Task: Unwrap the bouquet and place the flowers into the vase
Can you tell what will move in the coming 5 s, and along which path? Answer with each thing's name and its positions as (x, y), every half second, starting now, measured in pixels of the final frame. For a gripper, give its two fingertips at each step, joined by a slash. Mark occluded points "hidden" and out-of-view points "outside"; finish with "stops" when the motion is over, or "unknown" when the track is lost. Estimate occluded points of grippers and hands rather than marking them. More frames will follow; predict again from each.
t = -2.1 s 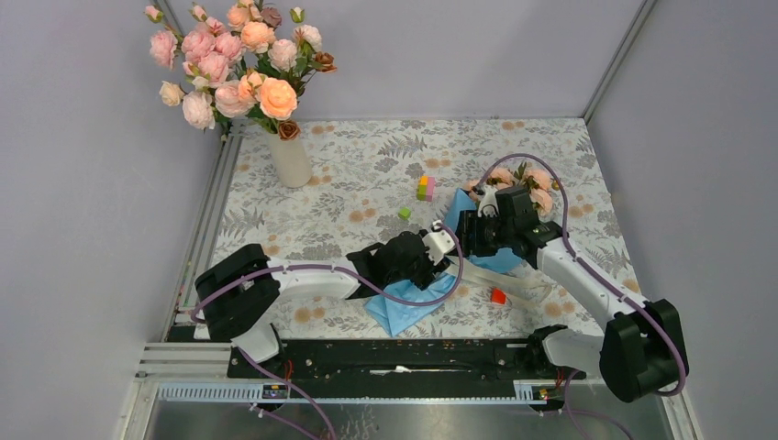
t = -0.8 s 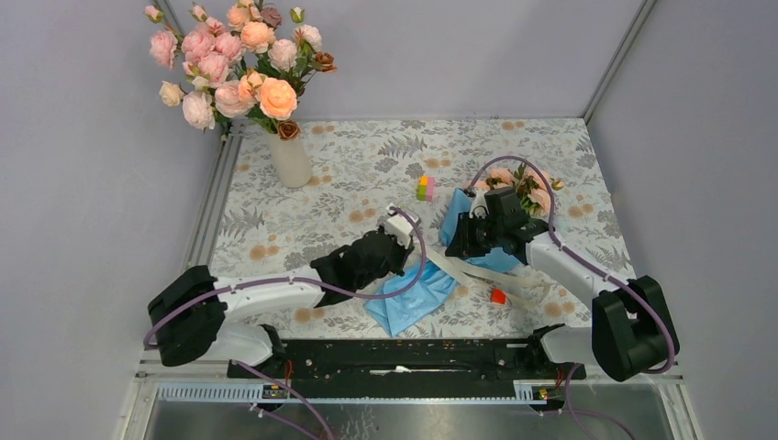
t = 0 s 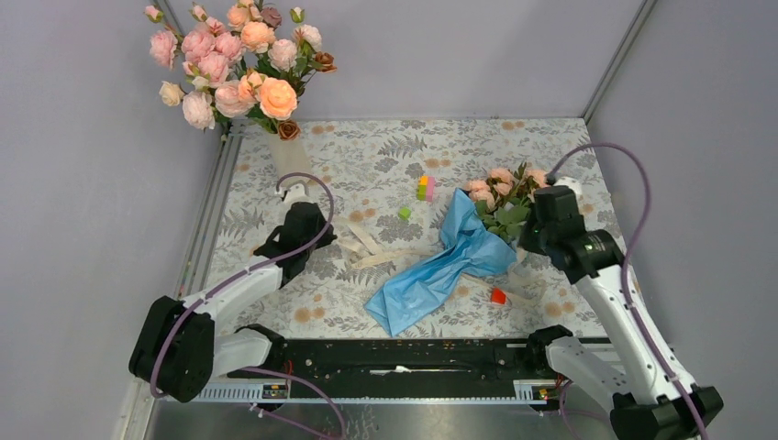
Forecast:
blue wrapping paper: (445, 265) (445, 265) (445, 265) (445, 265) (445, 265) (445, 265) (439, 259) (430, 240) (427, 233) stops
robot's left gripper: (331, 226)/(331, 226) (310, 221)/(311, 220) (291, 223)/(316, 205) (317, 218)/(347, 207) (380, 255)/(405, 265) (393, 275)/(412, 286) (398, 269)/(400, 270) (392, 245)/(393, 245) (380, 234)/(396, 237) (369, 236)/(385, 238) (371, 242)/(381, 243)
robot's right gripper: (525, 237)/(525, 237) (625, 253)/(625, 253) (620, 255)/(640, 291) (540, 246)/(564, 273) (479, 266)/(496, 283) (456, 271)/(471, 285) (451, 259)/(462, 270) (440, 240)/(451, 250) (437, 231)/(453, 242) (460, 227)/(480, 238) (468, 233)/(491, 245)

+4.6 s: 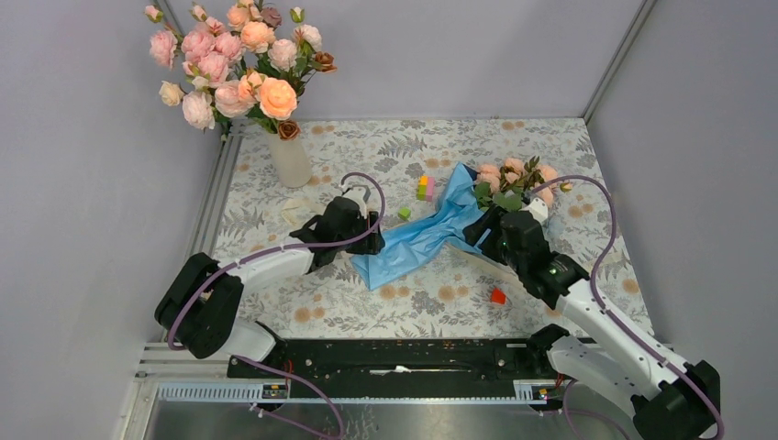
blue wrapping paper: (427, 232) (427, 232) (427, 232) (427, 232) (427, 232) (431, 235) (436, 237) (439, 238) (435, 238) (434, 238) (444, 249)
robot's left gripper: (367, 241)/(383, 242) (371, 242)/(381, 243) (372, 245)/(380, 245) (369, 244)/(377, 244) (377, 240)/(377, 241) (389, 253)/(389, 253) (399, 269)/(399, 269) (407, 290)/(407, 290) (409, 295)/(409, 295) (409, 297)/(409, 298) (406, 278)/(425, 304)
robot's right gripper: (465, 229)/(486, 241) (469, 234)/(492, 246) (470, 234)/(493, 246) (470, 233)/(493, 245) (472, 235)/(496, 247) (470, 231)/(494, 241) (441, 220)/(468, 227) (432, 208)/(460, 212) (453, 229)/(486, 233) (451, 221)/(459, 223) (487, 255)/(487, 255)

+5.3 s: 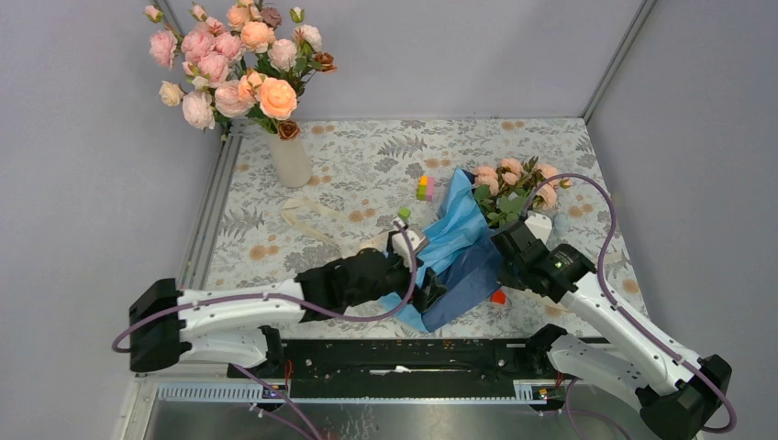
blue wrapping paper: (451, 256) (451, 258) (451, 262) (453, 264) (456, 272) (457, 276) (457, 277) (457, 277) (456, 276) (454, 274) (444, 265)
robot's left gripper: (424, 264)/(447, 288) (449, 298)/(462, 312) (451, 306)/(461, 323) (447, 305)/(458, 323) (461, 290)/(476, 308) (452, 298)/(468, 312) (449, 270)/(469, 289) (419, 269)/(441, 291) (423, 269)/(431, 278) (423, 256)/(423, 256) (383, 210)/(383, 210)
robot's right gripper: (504, 276)/(504, 276) (507, 285)/(524, 291) (478, 244)/(498, 250) (478, 263)/(491, 268) (489, 276)/(501, 282) (492, 277)/(506, 285) (485, 268)/(502, 277) (486, 274)/(502, 284) stops

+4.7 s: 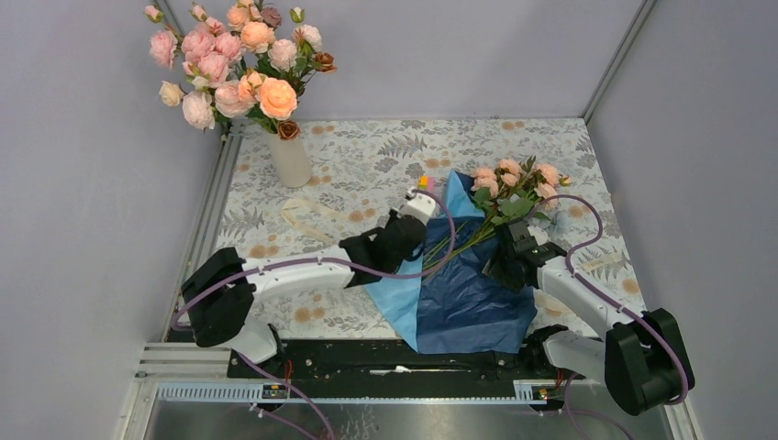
blue wrapping paper: (452, 272) (435, 258) (434, 258) (433, 254) (433, 250) (430, 244) stops
robot's left gripper: (406, 226)/(406, 226) (373, 208)/(373, 208) (369, 209)/(369, 209) (369, 208)/(369, 208) (366, 206)/(366, 206) (346, 202)/(346, 202) (330, 207)/(331, 207) (318, 197)/(348, 194) (363, 208)/(393, 210) (357, 225)/(385, 222) (353, 213)/(382, 211)
robot's right gripper: (487, 274)/(503, 284) (489, 275)/(505, 285) (504, 269)/(521, 281) (507, 289)/(525, 304) (504, 298)/(504, 299) (510, 298)/(510, 298) (516, 297)/(516, 297) (509, 271)/(533, 294) (495, 269)/(517, 288) (495, 282)/(519, 303) (500, 273)/(525, 295)

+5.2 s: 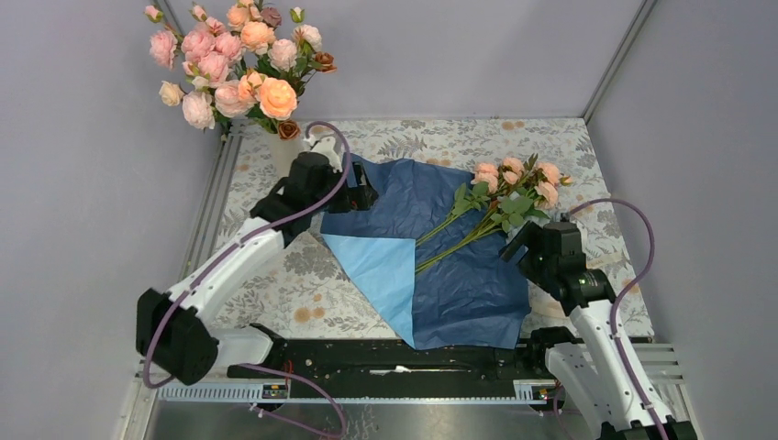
robot's left gripper: (346, 198)/(377, 195) (320, 205)/(353, 209) (308, 208)/(341, 209) (305, 207)/(338, 208) (307, 209)/(340, 209) (303, 210)/(336, 209) (299, 211)/(333, 210) (292, 207)/(327, 207) (301, 214)/(334, 214) (306, 216)/(339, 215) (309, 218)/(341, 217)
robot's right gripper: (501, 252)/(528, 271) (442, 249)/(467, 257) (406, 270)/(430, 274) (404, 267)/(424, 269) (407, 258)/(427, 260) (405, 256)/(405, 256) (388, 273)/(388, 273) (373, 292)/(373, 292) (353, 320)/(361, 313) (416, 257)/(440, 254) (412, 281)/(424, 285)

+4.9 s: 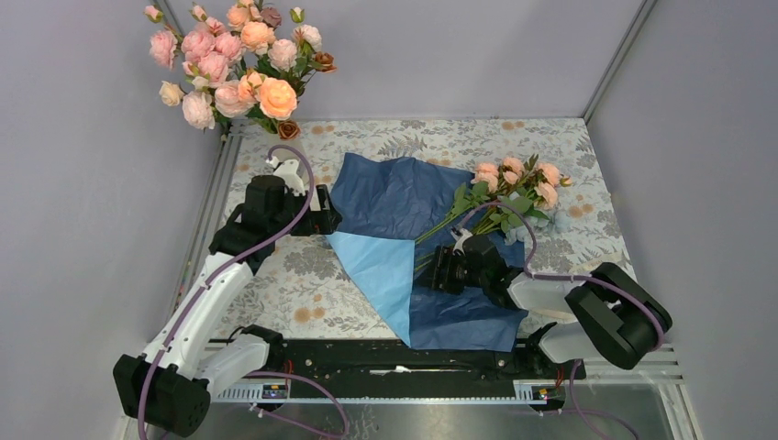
blue wrapping paper: (427, 247) (427, 247) (426, 247) (424, 248) (417, 253) (412, 255) stops
robot's left gripper: (309, 218)/(341, 217) (308, 218)/(341, 217) (308, 218)/(340, 217) (309, 218)/(341, 217) (311, 218)/(341, 214) (332, 261)/(357, 252) (342, 271)/(366, 260) (328, 281)/(351, 267) (325, 267)/(352, 255) (340, 251)/(367, 242) (330, 261)/(357, 250)
robot's right gripper: (414, 282)/(427, 285) (402, 286)/(413, 289) (390, 295)/(400, 296) (370, 309)/(382, 301) (359, 340)/(370, 328) (358, 339)/(372, 324) (372, 324)/(391, 310) (389, 333)/(407, 320) (403, 319)/(425, 308) (448, 303)/(474, 302) (463, 296)/(494, 307)

